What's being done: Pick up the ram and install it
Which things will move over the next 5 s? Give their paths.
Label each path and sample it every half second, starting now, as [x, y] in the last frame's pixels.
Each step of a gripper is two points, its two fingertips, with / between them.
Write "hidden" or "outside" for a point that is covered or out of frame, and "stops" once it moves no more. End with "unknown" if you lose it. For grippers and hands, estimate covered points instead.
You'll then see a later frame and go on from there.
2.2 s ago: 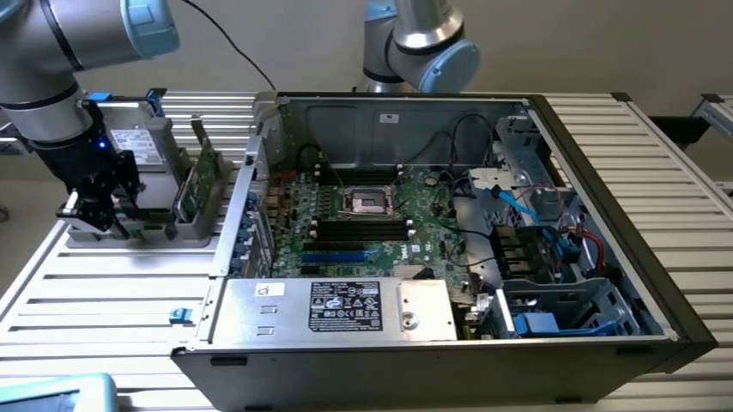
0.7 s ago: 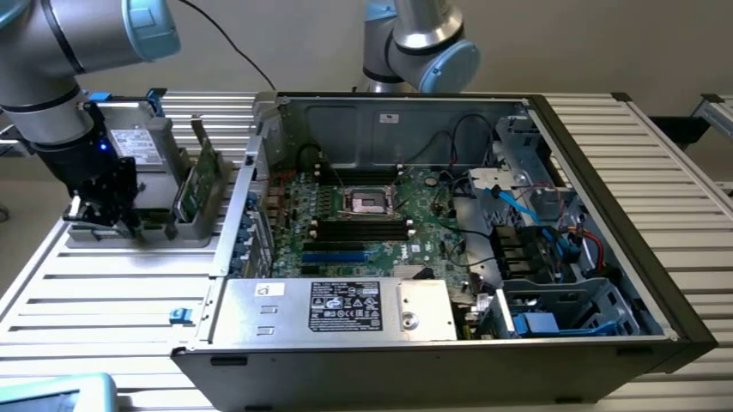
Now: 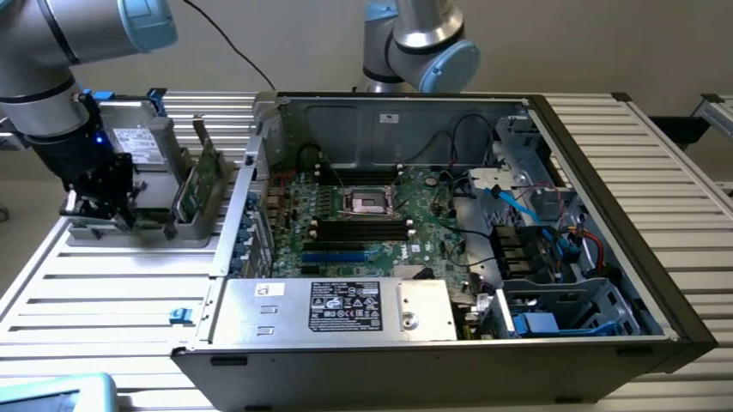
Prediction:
green RAM stick: [117, 224] [110, 216] [104, 207] [96, 197] [90, 186] [87, 174] [84, 162] [82, 150] [79, 137] [96, 133] [113, 129]
black robot gripper: [129, 227]/[133, 221] [124, 217]/[127, 212] [118, 208]/[121, 202] [111, 197]/[114, 191] [105, 186]/[108, 181] [103, 174]/[106, 168] [101, 161]/[104, 156] [98, 149]/[102, 143] [96, 136]/[100, 130] [113, 132]/[116, 127] [131, 128]/[133, 123]

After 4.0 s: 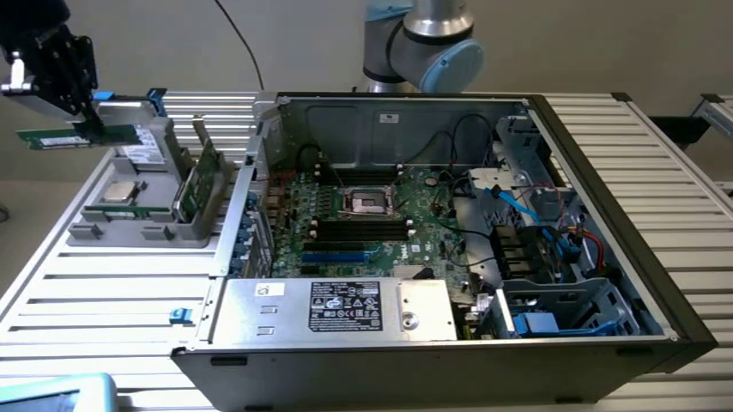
green RAM stick: [79, 137] [96, 133] [113, 129] [131, 126] [148, 122] [167, 119] [186, 116] [205, 114] [224, 114] [243, 113] [262, 112]
black robot gripper: [96, 136]/[100, 130] [113, 132]/[116, 127] [131, 128]/[133, 123] [148, 124]/[150, 119] [165, 121]/[167, 115] [184, 118]/[186, 112] [202, 115]/[204, 109] [221, 113]/[223, 107] [240, 112]/[242, 106] [259, 111]/[261, 105] [279, 110]/[280, 105]

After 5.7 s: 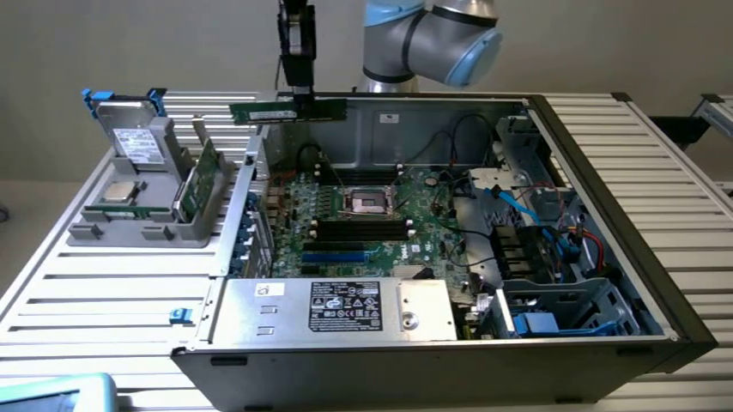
green RAM stick: [289, 111] [308, 111] [327, 111] [346, 112] [361, 112] [368, 111] [370, 110] stops
black robot gripper: [305, 110]/[306, 104] [324, 110]/[325, 104] [344, 110]/[344, 104] [363, 110]/[363, 104] [378, 110]/[377, 104] [385, 109]/[384, 103] [386, 108]/[385, 102] [387, 110]/[386, 104] stops

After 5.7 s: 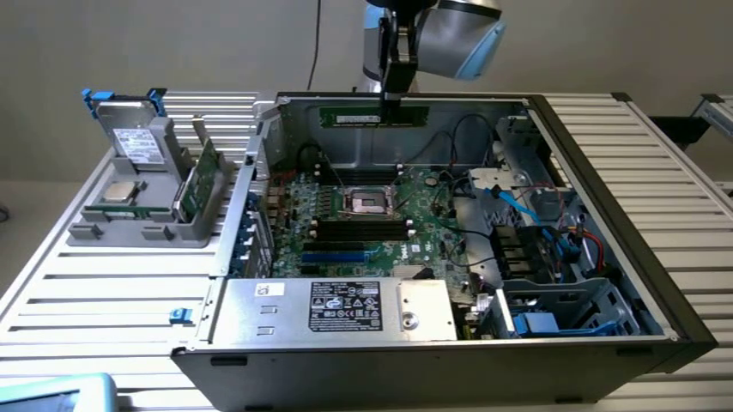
green RAM stick: [373, 117] [373, 120] [371, 124] [370, 129] [369, 134] [368, 139] [367, 143] [367, 147] [366, 152] [365, 157] [365, 162]
black robot gripper: [389, 116]/[388, 110] [388, 118]/[387, 113] [386, 122]/[385, 117] [385, 128]/[384, 122] [385, 133]/[383, 128] [384, 138]/[383, 132] [383, 142]/[382, 136] [383, 146]/[382, 140] [382, 151]/[381, 145] [381, 156]/[380, 150] [381, 161]/[380, 155]

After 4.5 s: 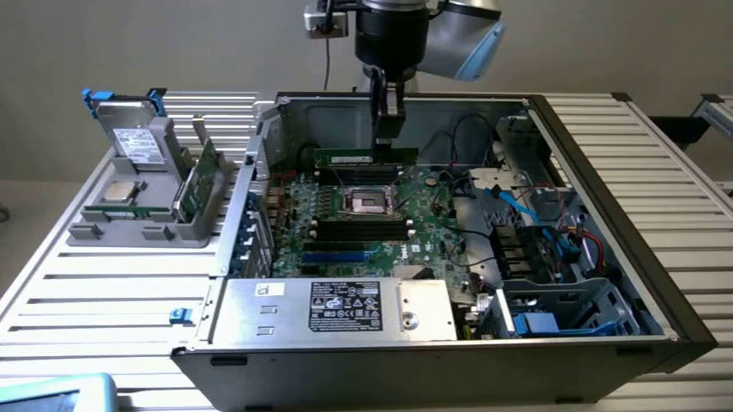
green RAM stick: [365, 157] [365, 162] [365, 167] [365, 171] [365, 176] [364, 181] [364, 188] [363, 192] [363, 197] [363, 201] [363, 205]
black robot gripper: [381, 156]/[380, 150] [381, 161]/[380, 155] [381, 166]/[380, 160] [380, 170]/[379, 164] [380, 174]/[378, 169] [379, 180]/[378, 174] [379, 186]/[378, 181] [378, 192]/[377, 187] [377, 197]/[376, 191] [377, 201]/[376, 195] [376, 205]/[375, 199]

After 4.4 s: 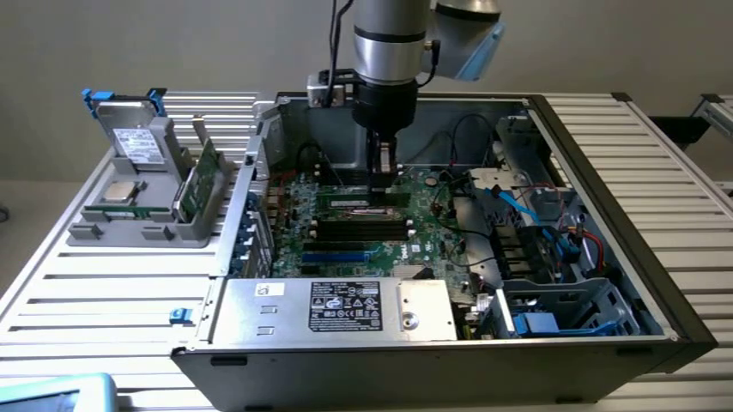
green RAM stick: [363, 200] [363, 204] [363, 208] [362, 213] [362, 217] [362, 218] stops
black robot gripper: [377, 200]/[376, 195] [377, 204]/[375, 199] [376, 208]/[375, 203] [376, 213]/[375, 207] [376, 217]/[375, 211] [376, 218]/[374, 212] stops

